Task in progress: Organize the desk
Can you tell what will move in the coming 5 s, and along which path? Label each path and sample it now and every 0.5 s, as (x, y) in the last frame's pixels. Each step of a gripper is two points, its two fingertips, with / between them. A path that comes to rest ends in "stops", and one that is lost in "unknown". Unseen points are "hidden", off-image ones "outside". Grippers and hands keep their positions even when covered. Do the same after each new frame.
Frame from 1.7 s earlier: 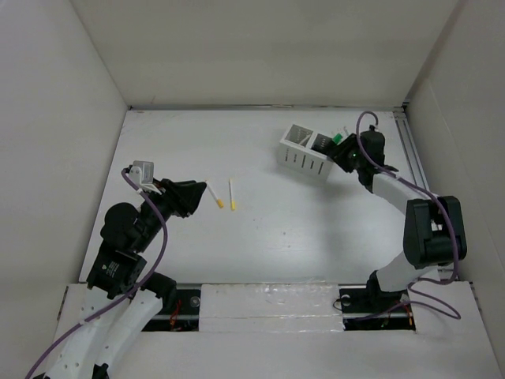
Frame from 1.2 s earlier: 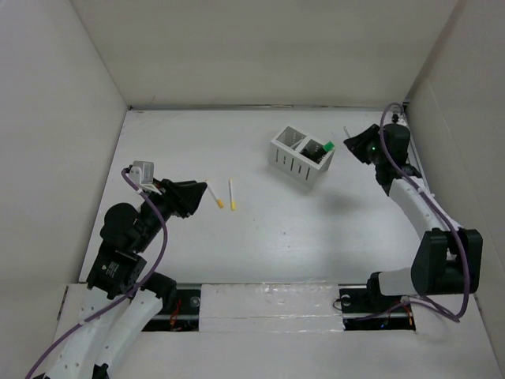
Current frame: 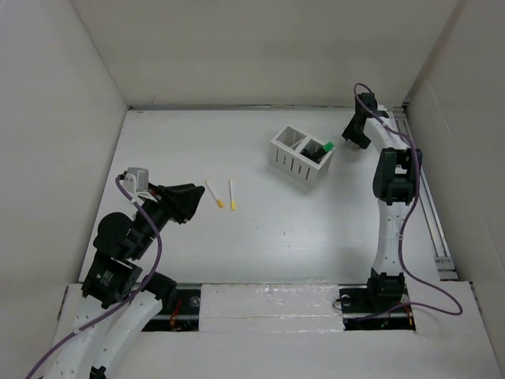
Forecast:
peach-capped white pen: (351, 139) hidden (340, 160) (351, 154) (361, 139) (315, 133) (292, 136) (290, 146) (292, 144) (286, 145) (286, 151)
robot's right gripper: (349, 140)/(360, 146) (353, 146)/(354, 147) (338, 168)/(339, 168) (345, 166)/(346, 167) (353, 146)/(354, 147) (296, 144)/(296, 145) (289, 146)/(289, 147) (288, 152)/(287, 153) (288, 151)/(287, 152) (284, 149)/(283, 150) (282, 157)/(281, 158)

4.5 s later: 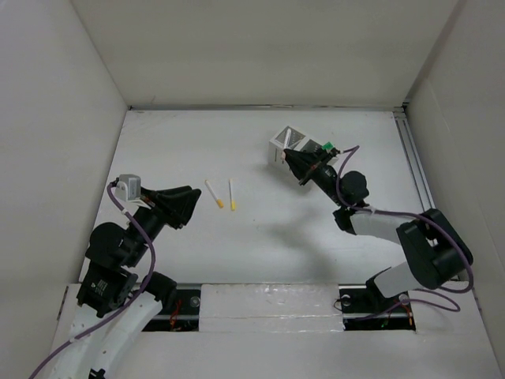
peach-capped white pen: (286, 144) (286, 152) (297, 135) (296, 143) (292, 146) (290, 148) (292, 146) stops
robot's right gripper: (284, 149)/(283, 150) (282, 157)/(281, 158) (291, 138)/(291, 139) (291, 144)/(290, 145) (286, 146)/(285, 148) (282, 151)/(281, 152) (284, 142)/(281, 150) (311, 103)/(305, 110) (298, 128)/(298, 128) (295, 127)/(308, 135) (297, 136)/(308, 142)

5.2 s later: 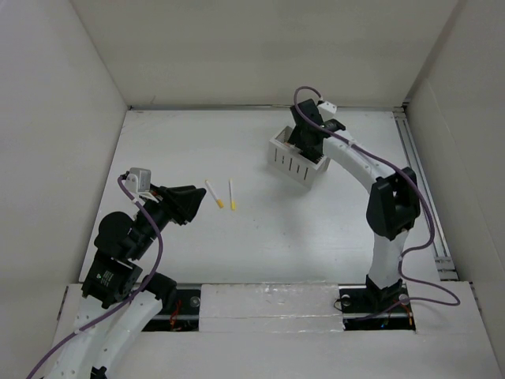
white slotted desk organizer: (301, 156) (318, 159) (330, 162) stops
green-capped black highlighter: (321, 152) hidden hidden hidden (358, 151) stops
peach-capped white pen: (295, 147) (315, 152) (327, 155) hidden (326, 148) (326, 148) (326, 148) (326, 148) (326, 148) hidden hidden
yellow-capped white pen: (232, 194) (232, 194) (232, 194) (232, 194) (232, 194) (232, 194) (232, 194) (236, 196) (249, 200) (274, 178) (313, 145)
robot's right gripper: (297, 141)/(309, 147) (306, 143)/(309, 144) (335, 147)/(338, 148) (320, 137)/(335, 141) (258, 181)/(258, 181) (225, 178)/(232, 179) (226, 183)/(234, 183) (237, 185)/(239, 184) (245, 186)/(247, 186) (272, 172)/(272, 172) (342, 115)/(342, 115)

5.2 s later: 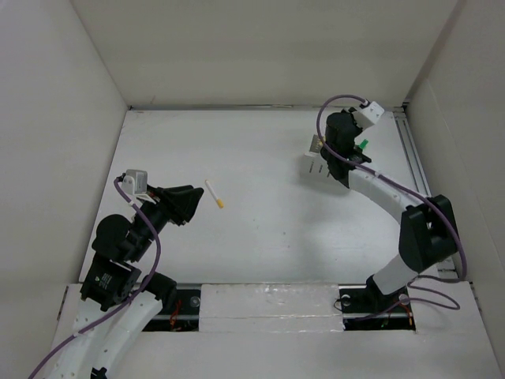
orange-capped white pen: (215, 193) (215, 193) (215, 193) (215, 193) (215, 193) (215, 193) (216, 194) (247, 197) (262, 198) (264, 194) (302, 145)
robot's left gripper: (192, 186)/(201, 188) (193, 185)/(202, 187) (194, 185)/(203, 187) (195, 185)/(204, 187) (178, 184)/(187, 183) (164, 184)/(173, 182) stops
robot's right gripper: (346, 116)/(346, 116) (344, 115)/(344, 115) (333, 126)/(333, 126) (318, 115)/(332, 124) (229, 144)/(235, 144) (196, 188)/(214, 183) (213, 187)/(217, 185) (248, 190)/(252, 189) (250, 186)/(260, 185) (263, 185)/(263, 185) (311, 123)/(311, 123)

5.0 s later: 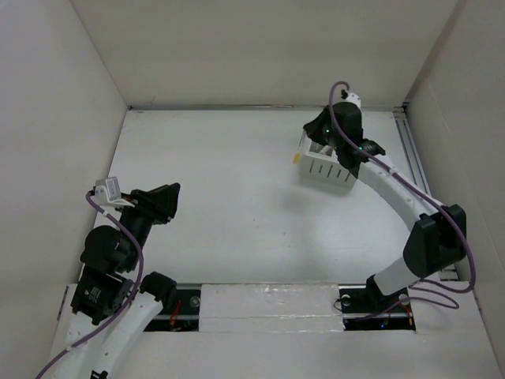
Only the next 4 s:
orange-capped white pen: (300, 147) (327, 124) hidden hidden hidden (327, 145) stops
robot's left gripper: (168, 185)/(177, 183) (169, 184)/(177, 182) (170, 184)/(178, 182) (170, 184)/(179, 182) (170, 184)/(179, 183) (175, 184)/(187, 183) (180, 182)/(193, 182) stops
robot's right gripper: (307, 126)/(307, 126) (343, 108)/(343, 108) (338, 119)/(338, 119) (331, 126)/(335, 129) (317, 124)/(329, 133) (280, 173)/(280, 173) (303, 205)/(303, 205) (298, 204)/(305, 201) (305, 201)/(312, 198)

